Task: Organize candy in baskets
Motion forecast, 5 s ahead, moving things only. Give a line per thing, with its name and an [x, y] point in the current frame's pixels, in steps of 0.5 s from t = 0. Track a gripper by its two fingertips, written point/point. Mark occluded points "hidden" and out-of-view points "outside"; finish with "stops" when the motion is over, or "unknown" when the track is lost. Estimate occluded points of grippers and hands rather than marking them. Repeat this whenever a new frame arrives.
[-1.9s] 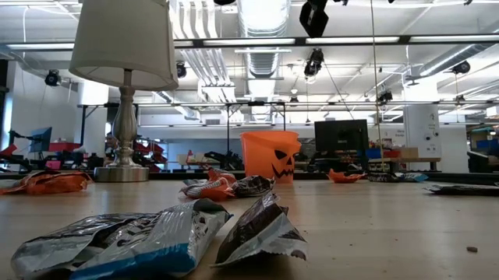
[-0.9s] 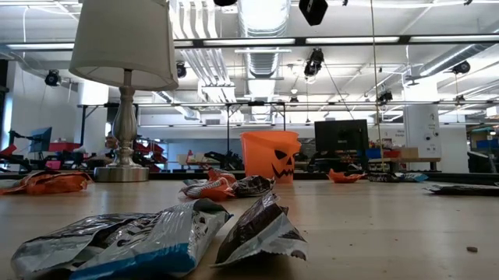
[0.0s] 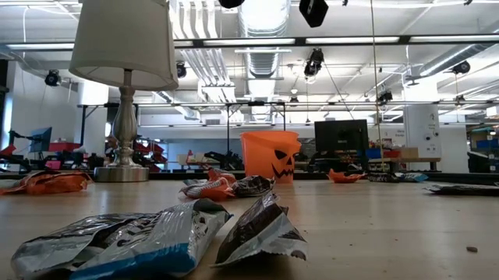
robot's left gripper: outside outside outside outside outside outside outside outside [81, 59]/[92, 49] [131, 52]/[141, 44] [130, 52]/[141, 44]
robot's right gripper: outside outside outside outside/[303, 2] outside/[304, 4] outside/[304, 4] outside/[303, 3] outside/[303, 3] [285, 51]/[283, 63] [264, 103]/[261, 110] [256, 135]/[251, 140]

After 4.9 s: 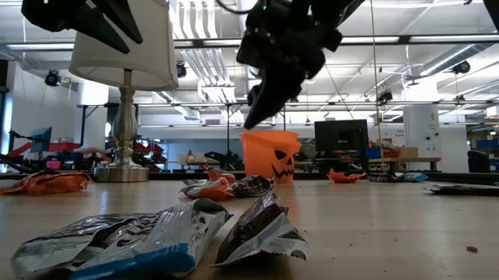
crumpled brown candy wrapper: [252, 187] [252, 187] [252, 187] [255, 185] [258, 162] [232, 68] [227, 19] [224, 7] stops
robot's left gripper: [130, 52]/[141, 44] [131, 51]/[141, 44] [131, 51]/[141, 43] [131, 51]/[142, 43] [137, 45]/[148, 36] [156, 14]/[169, 1] outside [195, 5]/outside [208, 7]/outside [214, 8]/[216, 5] [214, 8]/[215, 6]
robot's right gripper: [252, 121]/[248, 127] [262, 158]/[254, 162] [260, 177]/[253, 180] [263, 191]/[259, 192] [276, 169]/[275, 170] [236, 71]/[236, 71] [233, 23]/[233, 24] [227, 12]/[228, 13] [223, 5]/[223, 6] stops

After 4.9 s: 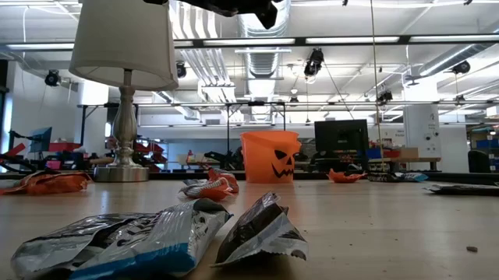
crumpled brown candy wrapper: [223, 6] [221, 8] [159, 7] hidden hidden hidden hidden hidden hidden hidden hidden
robot's left gripper: [214, 8]/[216, 5] [210, 13]/[212, 11] [152, 8]/[152, 5] outside outside outside [29, 0]/outside [117, 0]/outside [123, 16]/[127, 15] [113, 33]/[118, 33] [107, 33]/[112, 33]
robot's right gripper: [223, 6]/[223, 8] outside/[230, 12] [249, 21]/[249, 31] [252, 24]/[252, 34] [256, 27]/[255, 36] [256, 27]/[255, 36] [256, 28]/[256, 38] [272, 60]/[274, 68] [262, 84]/[268, 91] [330, 111]/[335, 111] [381, 138]/[382, 137]

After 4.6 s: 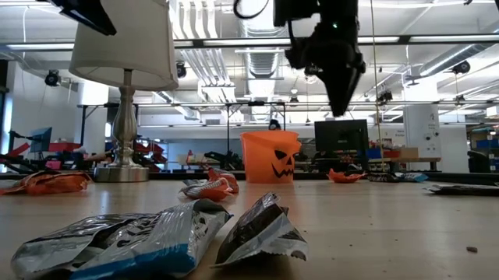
flat brown Hershey's wrapper: [465, 190] [465, 190] [465, 190] [465, 190] [465, 190] [465, 189] [464, 187] [461, 184] [419, 156] [336, 94] [267, 27]
robot's left gripper: [110, 34]/[115, 34] [107, 33]/[112, 33] [110, 29]/[115, 29] [115, 27]/[120, 26] [115, 27]/[121, 25] [115, 27]/[121, 25] [115, 26]/[120, 25] [115, 26]/[121, 25] [117, 26]/[123, 24] [119, 31]/[126, 25] [156, 2]/outside
robot's right gripper: [338, 116]/[342, 115] [389, 137]/[389, 139] [440, 134]/[434, 141] [471, 168]/[457, 171] [471, 172]/[459, 176] [478, 183]/[468, 187] [477, 192]/[469, 195] [473, 194]/[472, 194] [435, 168]/[435, 169] [322, 93]/[322, 95] [246, 23]/[246, 25]

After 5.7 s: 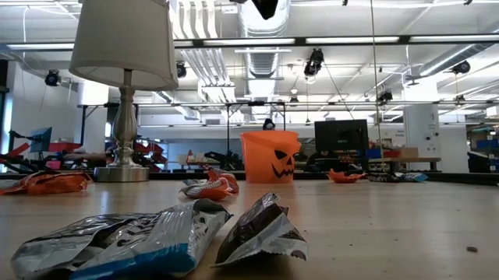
robot's left gripper: outside outside outside outside outside outside outside outside outside outside [111, 22]/[113, 16]
robot's right gripper: outside outside outside outside outside outside/[236, 11] [242, 5]/[242, 20] [243, 12]/[243, 26] [243, 12]/[243, 27] [242, 39]/[246, 51] [248, 83]/[259, 96]

